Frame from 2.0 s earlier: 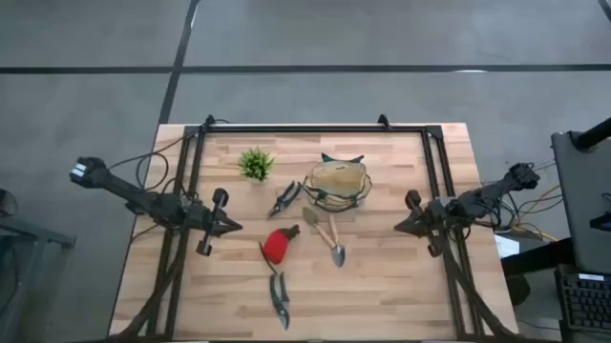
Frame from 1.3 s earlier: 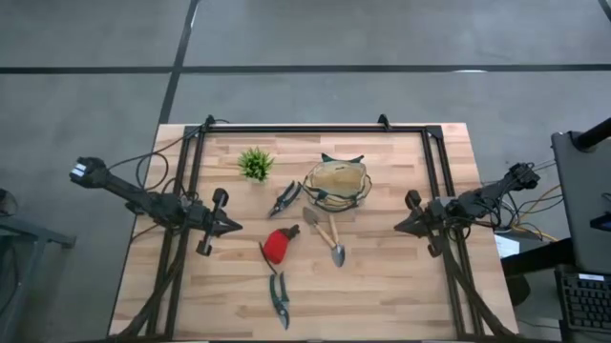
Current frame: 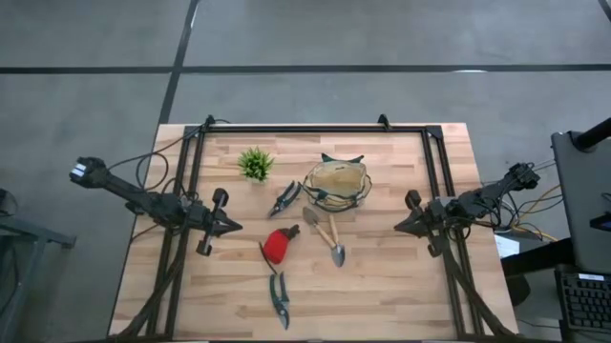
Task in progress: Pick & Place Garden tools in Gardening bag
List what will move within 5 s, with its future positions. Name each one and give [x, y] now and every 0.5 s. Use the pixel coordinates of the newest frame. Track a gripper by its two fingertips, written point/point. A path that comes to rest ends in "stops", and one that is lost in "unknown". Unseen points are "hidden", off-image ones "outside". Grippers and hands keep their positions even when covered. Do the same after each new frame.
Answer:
robot's left gripper: [242, 227]/[242, 228] [243, 227]/[242, 228] [243, 227]/[242, 228] [243, 227]/[242, 228] [242, 227]/[242, 228] [242, 223]/[241, 224] [237, 199]/[237, 200] [266, 209]/[270, 220] [284, 226]/[291, 242] [280, 232]/[287, 247] [279, 233]/[285, 246]

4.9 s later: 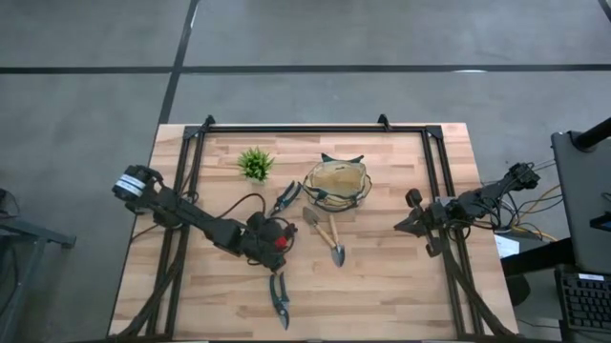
red spray bottle: [279, 244] [279, 244] [281, 244] [289, 238] [296, 233] [305, 224] [315, 201] [325, 178] [331, 171] [335, 169] [335, 168]
robot's left gripper: [279, 233]/[286, 247] [282, 236]/[283, 239] [285, 235]/[286, 237] [292, 237]/[292, 238] [299, 231]/[299, 232] [312, 218]/[313, 219] [329, 195]/[329, 197] [333, 172]/[334, 173] [340, 172]/[341, 174] [342, 166]/[342, 168] [342, 165]/[343, 167]

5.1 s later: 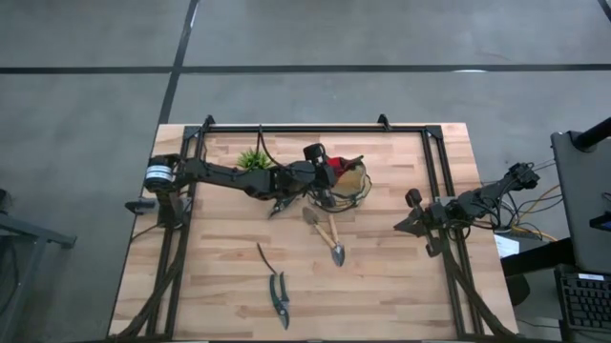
red spray bottle: [336, 169] [336, 169] [336, 166] [346, 189] stops
robot's left gripper: [343, 166]/[343, 168] [342, 165]/[342, 167] [340, 161]/[341, 165] [339, 161]/[343, 171] [328, 184]/[332, 194] [311, 202]/[316, 211] [279, 223]/[286, 230] [255, 241]/[264, 245] [259, 244]/[267, 248] [261, 244]/[265, 246] [268, 241]/[268, 241]

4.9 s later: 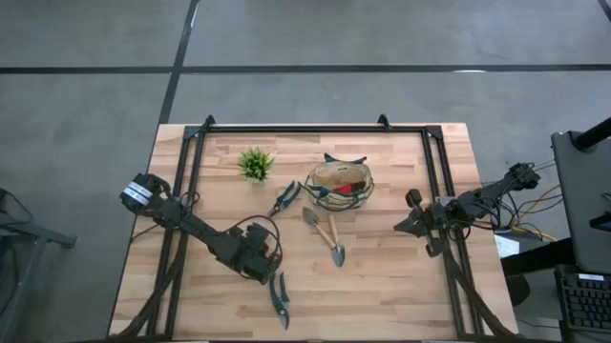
green pruning shears with strap: [280, 299] [279, 297] [279, 294] [284, 279] [291, 272] [291, 265] [292, 235] [293, 205] [303, 178] stops
robot's left gripper: [266, 243]/[266, 243] [278, 240]/[278, 240] [283, 237]/[283, 237] [300, 236]/[300, 236] [307, 234]/[307, 234] [309, 226]/[309, 226] [312, 210]/[312, 210] [303, 167]/[303, 167] [313, 138]/[313, 138] stops

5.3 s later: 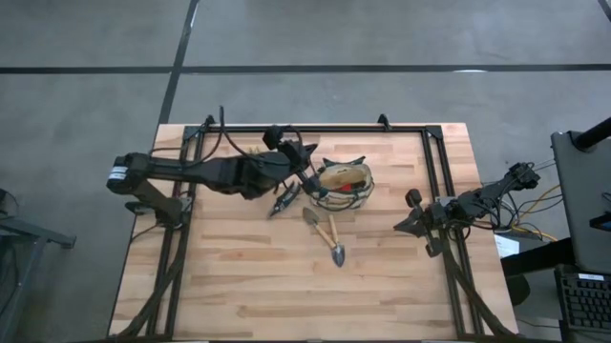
green pruning shears with strap: [307, 178] [296, 175] [296, 180] [297, 188] [295, 193] [298, 196] [301, 200] [303, 201] [305, 202] [305, 204] hidden
robot's left gripper: [315, 144]/[315, 144] [293, 138]/[293, 138] [289, 149]/[289, 149] [302, 170]/[302, 170] [290, 170]/[290, 170] [300, 192]/[300, 192] [311, 180]/[311, 180] [319, 172]/[319, 172] [316, 183]/[316, 183] [317, 180]/[318, 183] [322, 202]/[324, 214]

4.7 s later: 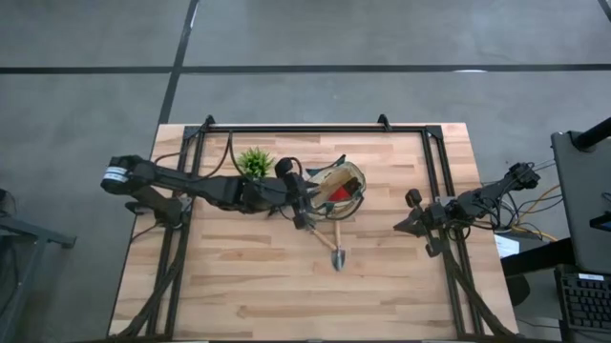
red spray bottle: [344, 191] [344, 191] [344, 191] [344, 191] [342, 187] [340, 187] [339, 188] [339, 188] [339, 188] [337, 188] [329, 191]
green pruning shears with strap: hidden hidden hidden hidden [306, 175] [304, 180] [303, 182] [303, 181] [303, 181] [304, 184] [310, 202]
dark pruning shears: [285, 198] hidden [285, 198] hidden hidden hidden hidden [285, 198] [285, 198] [286, 202] [287, 221]
robot's left gripper: [318, 183]/[321, 190] [322, 208]/[323, 219] [322, 214]/[323, 224] [314, 212]/[315, 218] [307, 186]/[310, 191] [297, 190]/[300, 195] [290, 191]/[294, 197] [283, 191]/[291, 201] [282, 194]/[289, 202] [281, 205]/[285, 211] [281, 229]/[284, 236]

